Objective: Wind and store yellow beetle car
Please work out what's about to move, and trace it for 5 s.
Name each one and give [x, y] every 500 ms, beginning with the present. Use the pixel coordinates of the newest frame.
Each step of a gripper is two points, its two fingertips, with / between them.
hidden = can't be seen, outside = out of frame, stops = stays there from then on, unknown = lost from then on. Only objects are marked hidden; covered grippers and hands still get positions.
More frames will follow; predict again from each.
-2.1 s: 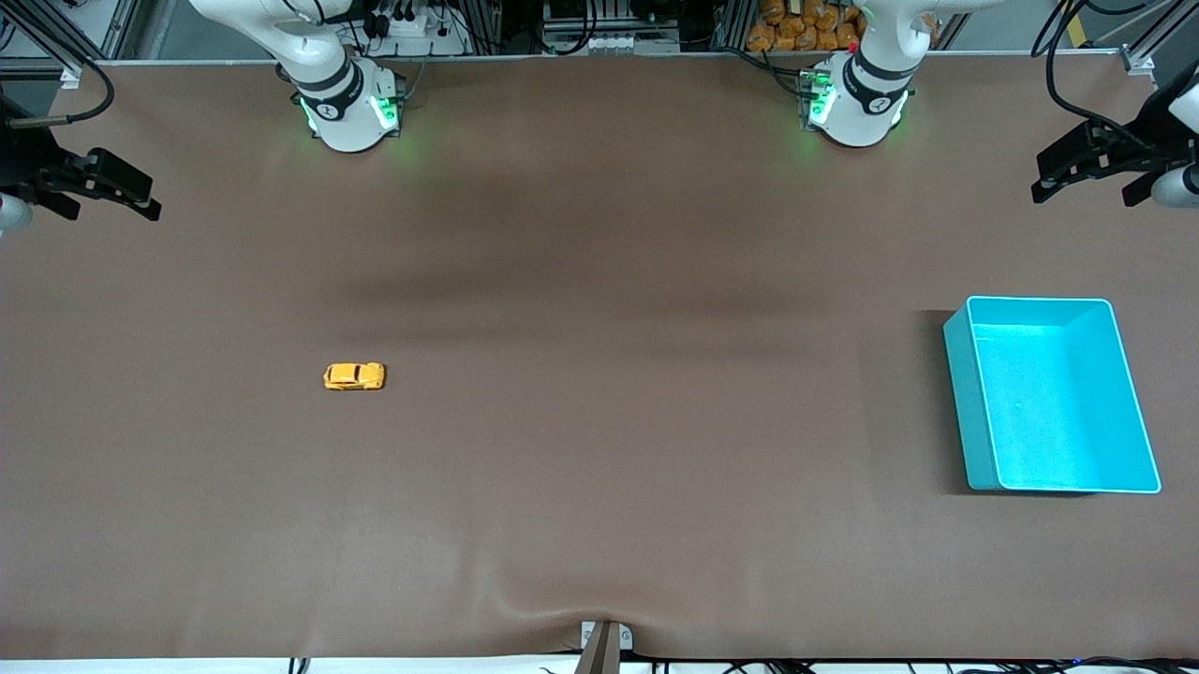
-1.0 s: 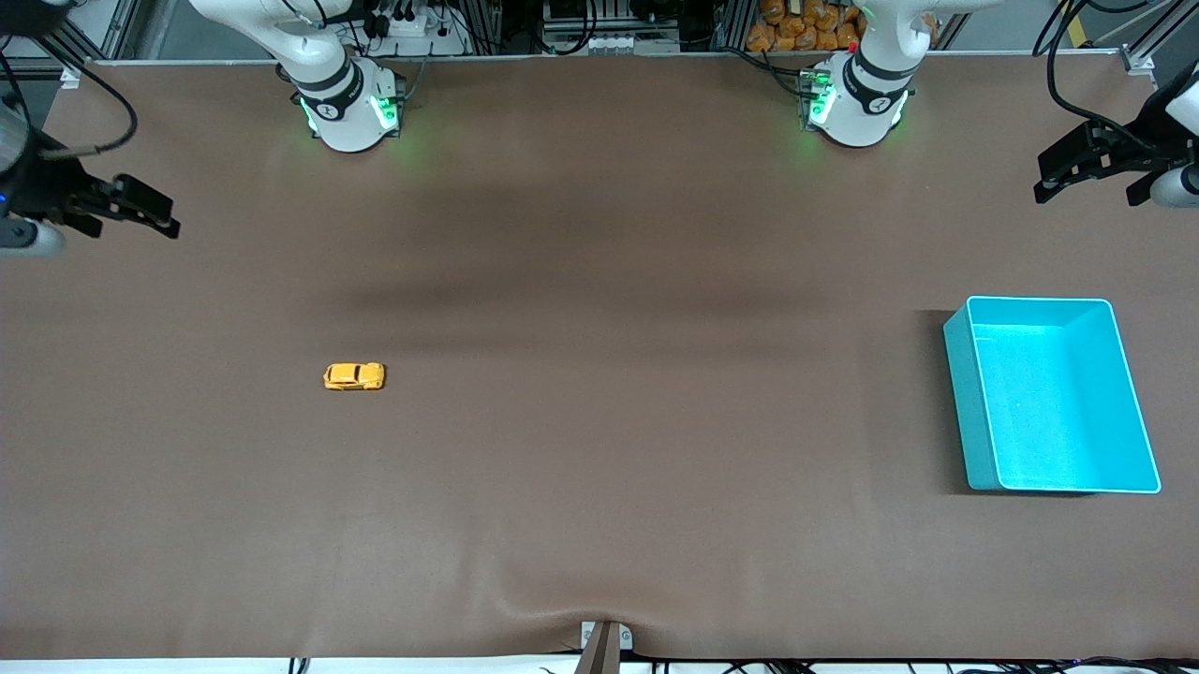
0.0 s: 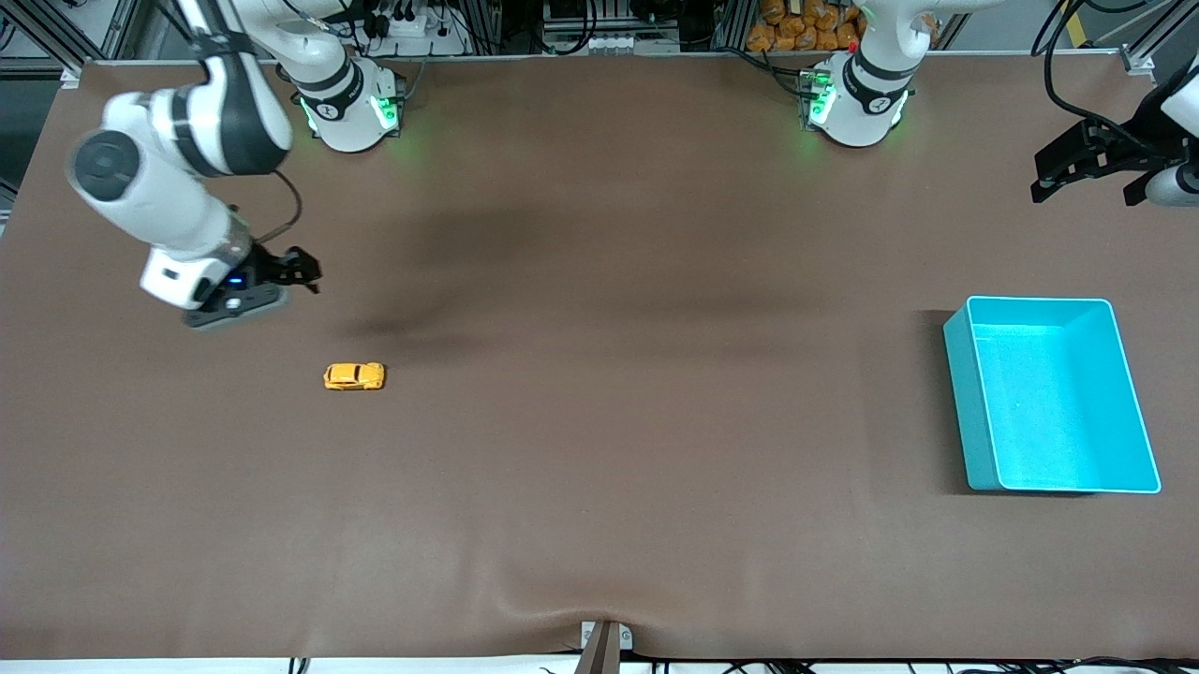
yellow beetle toy car: [354, 376] [354, 376] [354, 376] [354, 376] [354, 376] [354, 376] [354, 376] [356, 378] [359, 378] [341, 379] [306, 380]
robot's right gripper: [259, 308]/[314, 289] [308, 339]/[344, 305] [326, 372]/[343, 336] [320, 398]/[333, 359] [338, 384]/[351, 345] [339, 389]/[351, 350] [344, 396]/[354, 359] [352, 388]/[358, 367] [354, 388]/[360, 367] [338, 390]/[344, 368] [293, 391]/[299, 370]

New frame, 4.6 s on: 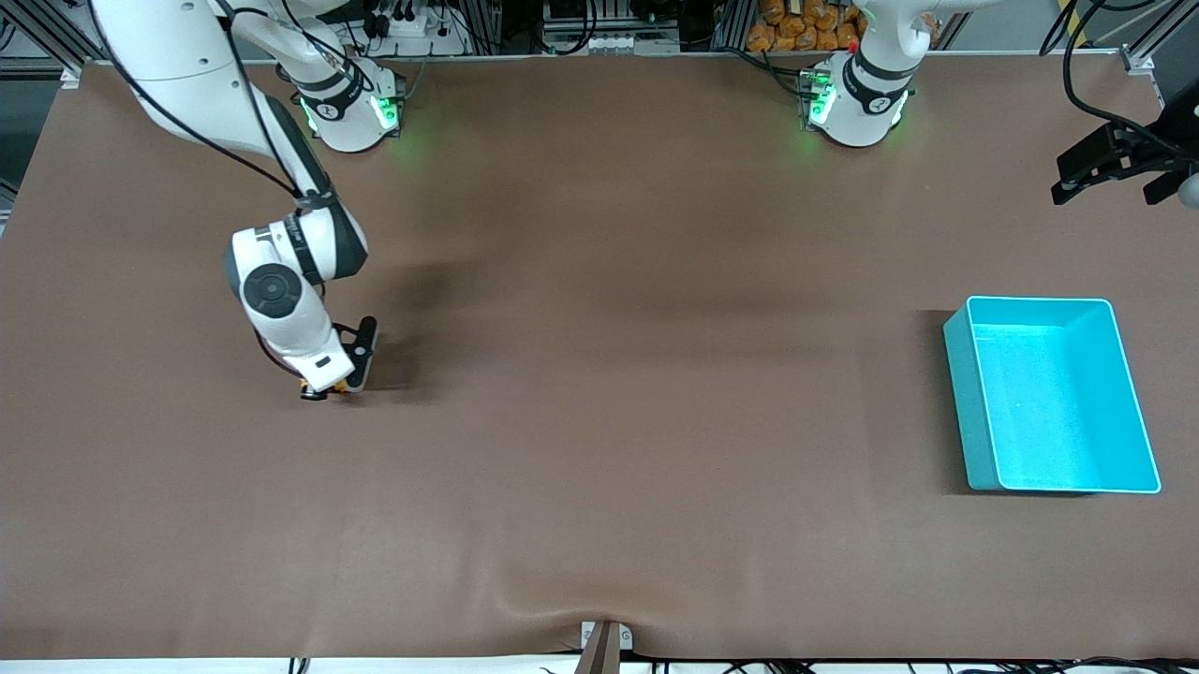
yellow beetle toy car: [332, 380] [296, 380] [281, 380] [293, 380] [497, 382] [761, 377] [911, 363] stops
robot's left gripper: [1059, 197]/[1144, 197] [1062, 197]/[1146, 196] [1063, 197]/[1147, 196] [1063, 198]/[1148, 196] [1070, 198]/[1154, 196] [1071, 199]/[1155, 197] [1074, 202]/[1157, 199] [1069, 243]/[1143, 235] [1010, 348]/[1070, 336] [980, 355]/[1033, 334] [955, 358]/[998, 328]
robot's right gripper: [328, 390]/[334, 369] [285, 391]/[291, 370] [266, 391]/[272, 369] [239, 409]/[254, 367] [206, 411]/[226, 365] [171, 385]/[197, 337] [88, 372]/[122, 320] [58, 360]/[105, 312] [35, 344]/[93, 304] [6, 332]/[76, 316] outside/[69, 313]

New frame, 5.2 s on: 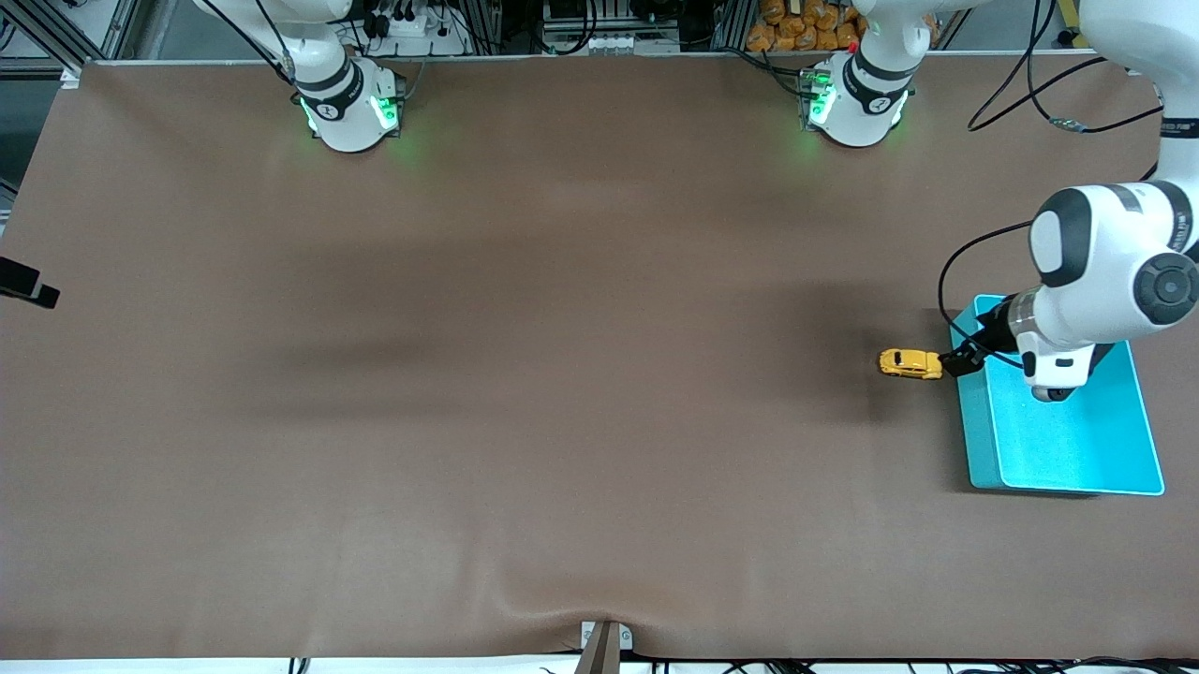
yellow beetle toy car: [911, 363] [911, 363] [911, 363] [911, 363] [921, 374] [938, 385] [988, 391] [1038, 398] [1065, 402] [1045, 400] [1031, 398]
robot's left gripper: [944, 361]/[978, 323] [925, 378]/[940, 332] [910, 379]/[916, 334] [908, 383]/[912, 339] [916, 380]/[918, 358] [938, 401]/[942, 377] [999, 412]/[1010, 390] [1053, 416]/[1072, 400] [1059, 402]/[1084, 396] [1031, 398]/[1056, 395] [1018, 402]/[1042, 400]
robot's right gripper: outside/[55, 300] outside/[63, 291] outside/[64, 292] outside/[66, 291] [16, 263]/[86, 275] [63, 221]/[127, 237] [46, 224]/[115, 237] [59, 236]/[135, 240] [81, 252]/[156, 253] [86, 260]/[161, 261] [86, 267]/[161, 268]

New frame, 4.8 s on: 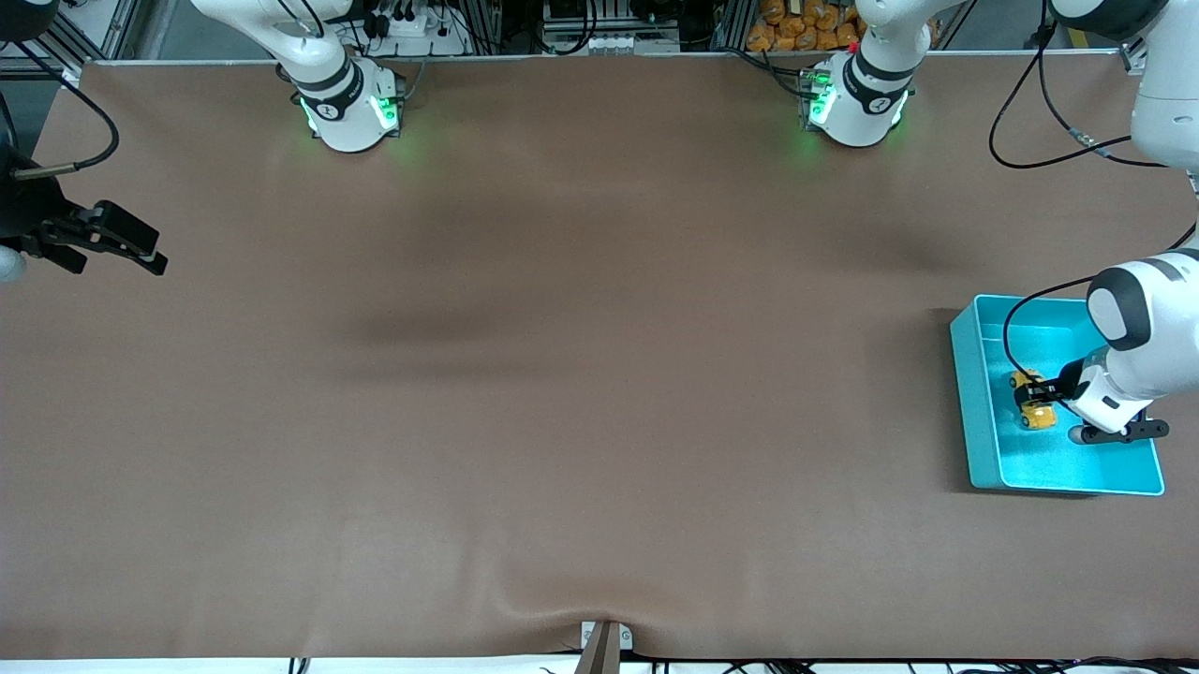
robot's left gripper: [1019, 402]/[1043, 399] [1018, 400]/[1042, 400] [1014, 400]/[1047, 401] [1036, 405]/[1093, 408] [1060, 360]/[1125, 362] [1002, 316]/[1072, 315] [989, 251]/[1063, 248] [997, 205]/[1074, 202] [996, 198]/[1075, 200] [1009, 209]/[1089, 211] [1021, 206]/[1103, 212]

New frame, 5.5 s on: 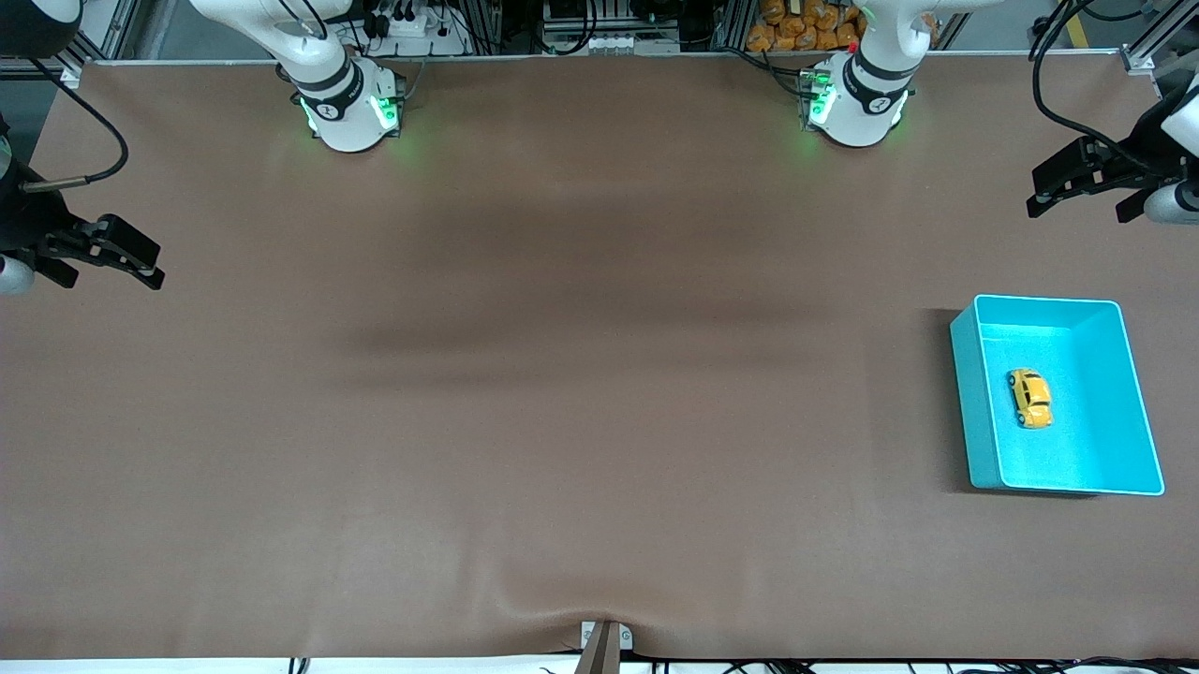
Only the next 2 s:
robot's left gripper: [1034, 210]/[1116, 214] [1034, 212]/[1116, 216] [1028, 212]/[1109, 216] [1011, 212]/[1092, 217] [1000, 216]/[1079, 221]

